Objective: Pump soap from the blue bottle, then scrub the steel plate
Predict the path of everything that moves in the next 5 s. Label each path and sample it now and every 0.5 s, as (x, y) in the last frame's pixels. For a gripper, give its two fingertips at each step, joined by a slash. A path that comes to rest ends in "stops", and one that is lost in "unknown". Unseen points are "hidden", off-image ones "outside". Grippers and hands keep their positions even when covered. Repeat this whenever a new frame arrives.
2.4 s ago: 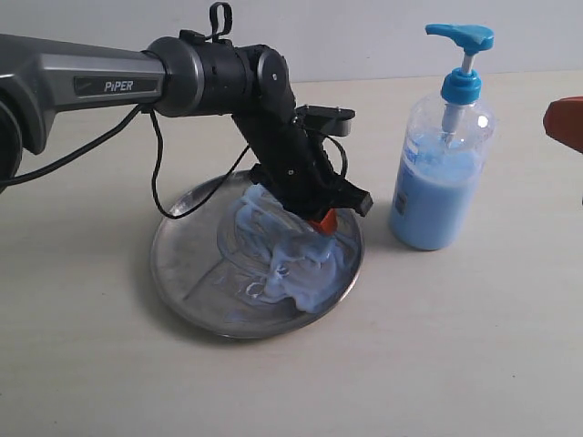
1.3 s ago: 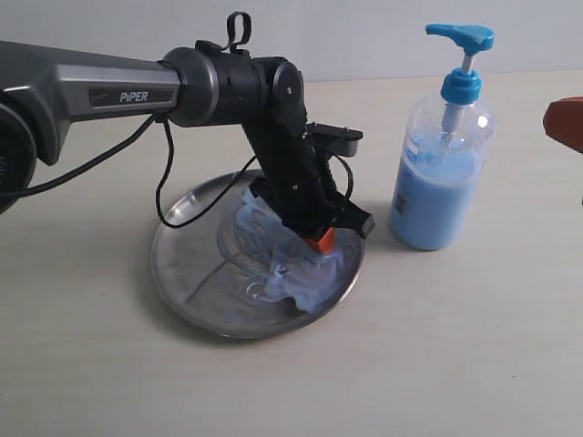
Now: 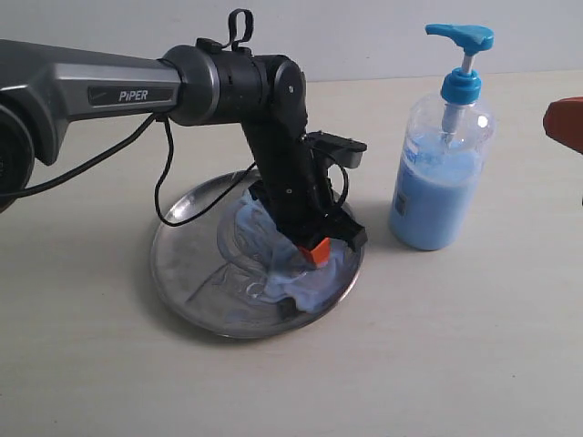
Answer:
robot's left gripper: (326, 266)/(326, 267) (315, 248)/(315, 248) (275, 252)/(276, 253) (283, 276)/(284, 276) (328, 271)/(328, 271) (300, 259)/(301, 260) (271, 268)/(271, 269) (319, 296)/(320, 296) (346, 258)/(347, 258) (300, 237)/(300, 238) (256, 235)/(257, 236)

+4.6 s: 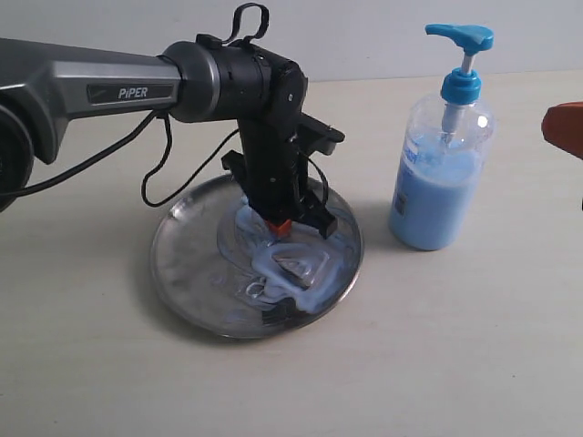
robot's left gripper: (288, 235)/(289, 236) (253, 227)/(254, 228) (269, 230)/(270, 231) (268, 249)/(269, 249) (268, 257)/(268, 258) (274, 256)/(275, 257) (302, 254)/(303, 254) (271, 289)/(272, 290) (248, 281)/(249, 281) (274, 237)/(274, 237) (269, 244)/(269, 245)

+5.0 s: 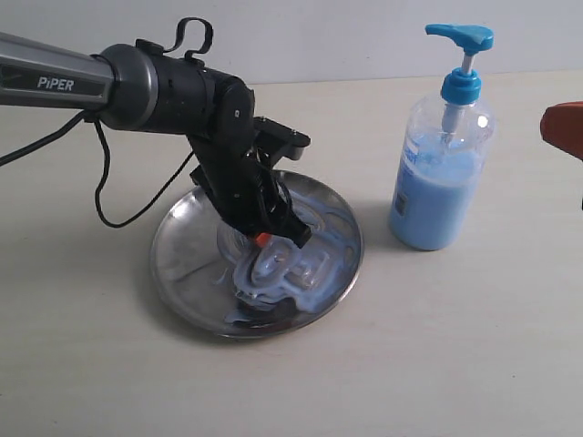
robot's left gripper: (269, 244)/(269, 245) (290, 297)/(290, 297) (318, 259)/(319, 259) (295, 232)/(296, 233) (268, 221)/(268, 221) (251, 201)/(251, 201) (251, 194)/(252, 194) (251, 203)/(251, 203) (247, 217)/(248, 217) (242, 229)/(242, 230) (265, 244)/(265, 244)

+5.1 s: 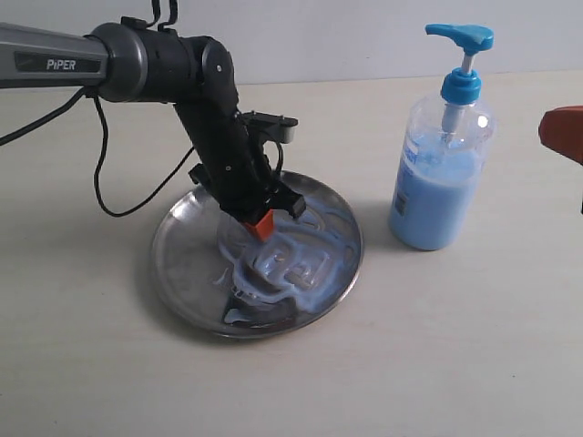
robot's left gripper: (270, 238)/(271, 238) (265, 219)/(266, 219) (266, 217)/(266, 217) (265, 218)/(266, 218) (267, 223)/(267, 224) (262, 242)/(263, 243) (264, 247)/(265, 247) (254, 272)/(255, 272) (287, 264)/(288, 264) (275, 223)/(276, 223) (290, 243)/(291, 243)

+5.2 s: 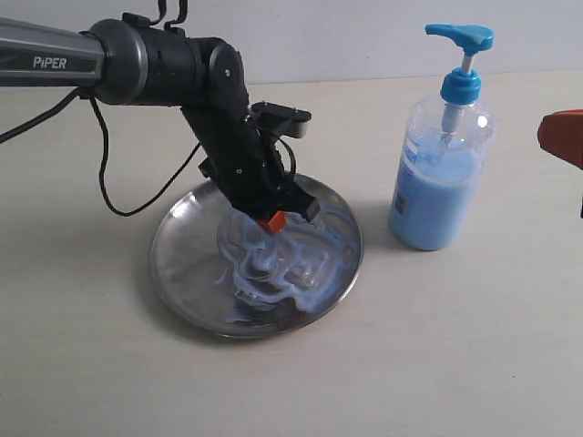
robot's left gripper: (286, 229)/(286, 229) (262, 220)/(263, 220) (277, 231)/(278, 231) (272, 224)/(273, 225) (271, 219)/(272, 219) (278, 258)/(279, 259) (278, 254)/(279, 255) (285, 220)/(286, 221) (278, 257)/(278, 258) (277, 245)/(278, 245) (279, 254)/(280, 254)

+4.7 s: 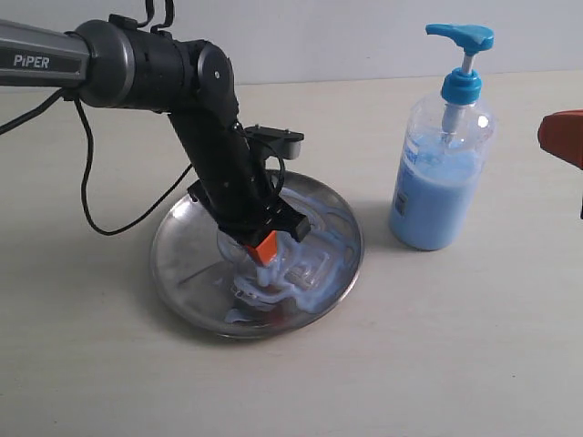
robot's left gripper: (272, 262)/(272, 262) (277, 259)/(277, 260) (278, 273)/(279, 273) (292, 238)/(293, 239) (293, 245)/(293, 245) (273, 251)/(274, 251) (261, 276)/(262, 276) (271, 266)/(271, 266) (283, 244)/(283, 244) (290, 226)/(291, 226) (248, 206)/(249, 206)

